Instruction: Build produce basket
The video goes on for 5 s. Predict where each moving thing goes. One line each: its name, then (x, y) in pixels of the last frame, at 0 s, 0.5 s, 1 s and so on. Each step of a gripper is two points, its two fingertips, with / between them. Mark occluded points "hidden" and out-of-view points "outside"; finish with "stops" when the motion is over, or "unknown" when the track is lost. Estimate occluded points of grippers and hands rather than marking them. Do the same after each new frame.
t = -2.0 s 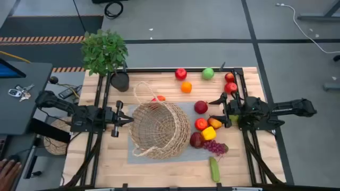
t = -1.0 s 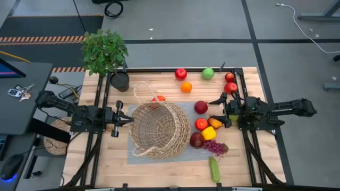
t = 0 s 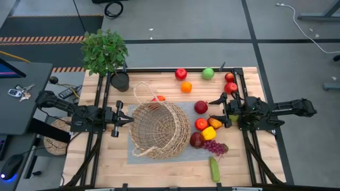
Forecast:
right gripper: (208, 103)/(210, 116) (216, 94)/(218, 107) (217, 89)/(217, 100) (213, 85)/(209, 95) (211, 84)/(206, 93) (209, 86)/(204, 96) (203, 95)/(200, 105) (201, 98)/(198, 108) (201, 100)/(198, 110) (201, 100)/(198, 110) (198, 94)/(196, 106)

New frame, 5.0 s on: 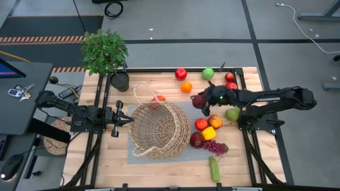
dark red pomegranate: (199, 101) (196, 98) (187, 101) (163, 114) (155, 119) (154, 118) (154, 117) (153, 112) (150, 115) (148, 118) (146, 121)
right gripper: (198, 94)/(196, 106) (193, 88)/(199, 102) (185, 91)/(191, 105) (162, 103)/(165, 120) (151, 112)/(155, 128) (148, 117)/(154, 125) (148, 117)/(153, 124) (149, 104)/(150, 121) (148, 105)/(147, 119) (147, 110)/(146, 123) (146, 114)/(144, 126)

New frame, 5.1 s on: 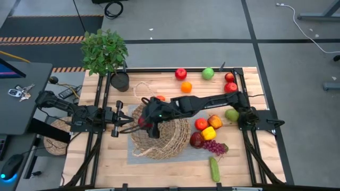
dark red pomegranate: (146, 121) (149, 121) (153, 124) (153, 127) (151, 131) stops
right gripper: (146, 115)/(144, 127) (147, 116)/(149, 128) (148, 117)/(155, 130) (148, 117)/(155, 131) (146, 115)/(153, 131) (158, 98)/(160, 116) (176, 83)/(172, 100) (196, 89)/(189, 102) (200, 106)/(195, 117) (201, 132)/(205, 143) (205, 148)/(212, 158)

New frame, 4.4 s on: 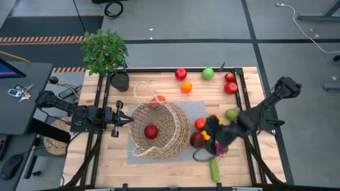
light green cucumber: (215, 169) hidden hidden (215, 169) (215, 169) (216, 164) (205, 141) (191, 115) (181, 110) (180, 109) (179, 107)
right gripper: (201, 129)/(203, 140) (204, 145)/(210, 155) (207, 161)/(217, 170) (209, 165)/(218, 171) (211, 167)/(218, 169) (212, 163)/(219, 165) (201, 137)/(205, 144) (187, 111)/(191, 119) (177, 107)/(183, 113) (176, 105)/(184, 111) (174, 103)/(185, 109)

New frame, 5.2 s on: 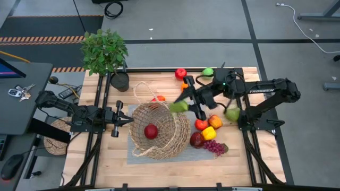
light green cucumber: (179, 107) (163, 111) (147, 115) (147, 121) (149, 125) hidden hidden (166, 120) stops
right gripper: (174, 102)/(185, 108) (160, 106)/(167, 114) (147, 111)/(149, 121) (147, 117)/(149, 125) (151, 120)/(154, 128) (156, 119)/(160, 127) (161, 118)/(166, 126) (157, 112)/(165, 125) (149, 102)/(157, 115) (156, 93)/(160, 106) (169, 86)/(170, 99)

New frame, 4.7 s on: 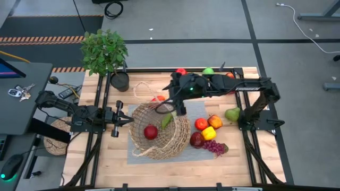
right gripper: (162, 89)/(165, 102) (173, 84)/(173, 97) (184, 79)/(181, 91) (190, 77)/(186, 88) (189, 78)/(184, 89) (188, 80)/(183, 90) stops

